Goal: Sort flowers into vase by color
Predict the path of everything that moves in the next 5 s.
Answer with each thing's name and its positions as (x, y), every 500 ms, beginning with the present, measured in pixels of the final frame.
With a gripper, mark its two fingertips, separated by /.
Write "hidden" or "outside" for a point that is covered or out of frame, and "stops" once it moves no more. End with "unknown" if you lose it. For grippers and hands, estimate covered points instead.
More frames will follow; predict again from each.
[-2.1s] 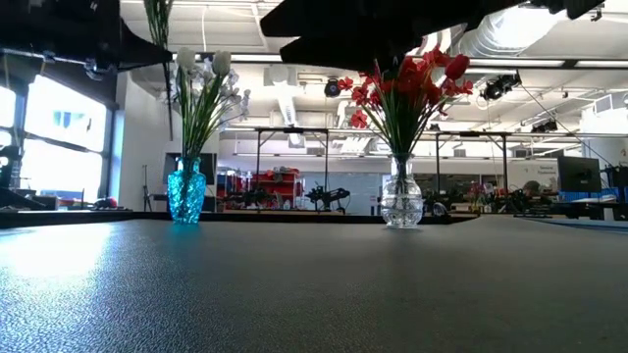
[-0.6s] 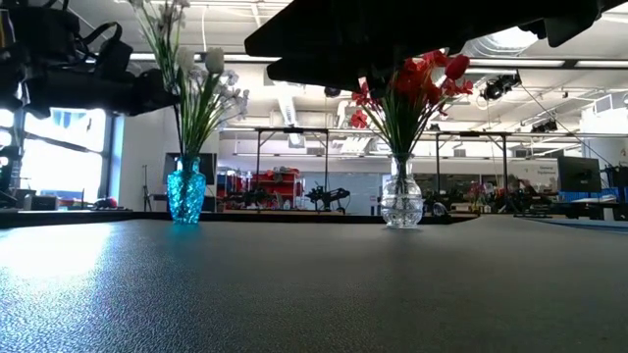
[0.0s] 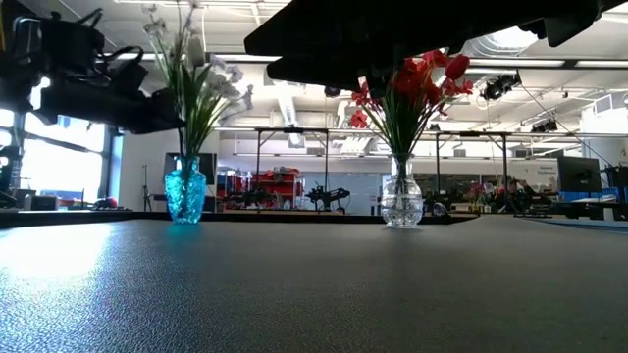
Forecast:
white flower bunch with green stem: (179, 88) (192, 94) (196, 96) (201, 101) (201, 108) (197, 110) (195, 108) stops
left gripper: (185, 122)/(185, 126) (190, 109)/(192, 137) (182, 77)/(189, 122) (190, 81)/(194, 103) (197, 81)/(197, 110) (183, 70)/(181, 105) (160, 65)/(156, 85) (142, 54)/(138, 63) (141, 23)/(144, 33) (144, 2)/(149, 10) (152, 5)/(155, 11)
right gripper: (244, 44)/(267, 71) (245, 45)/(267, 71) (245, 47)/(268, 73) (245, 49)/(268, 75) (246, 51)/(268, 77) (264, 47)/(284, 73) (293, 40)/(310, 66) (323, 32)/(335, 61) (356, 27)/(356, 60) (401, 18)/(401, 38) (475, 11)/(470, 25)

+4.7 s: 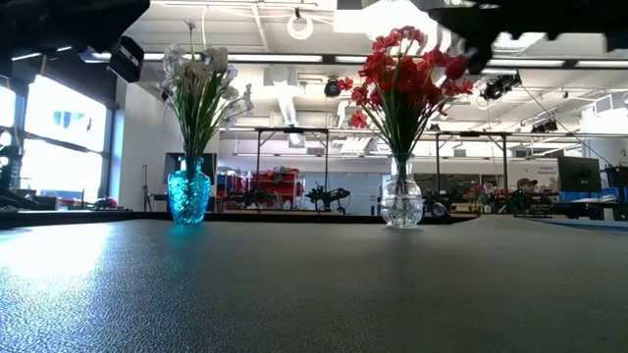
left gripper: (148, 0)/(150, 5) (155, 9)/(159, 15) (157, 28)/(160, 33) (159, 46)/(162, 51) (157, 59)/(159, 64) (154, 64)/(156, 69) (152, 66)/(154, 73) (151, 67)/(153, 74) (149, 65)/(151, 72) (145, 60)/(147, 67) (140, 56)/(143, 63)
right gripper: (428, 12)/(434, 16) (506, 10)/(494, 31) (498, 38)/(487, 57) (489, 67)/(481, 83) (494, 66)/(483, 82) (495, 68)/(489, 81) (495, 73)/(495, 81) (491, 73)/(495, 83) stops

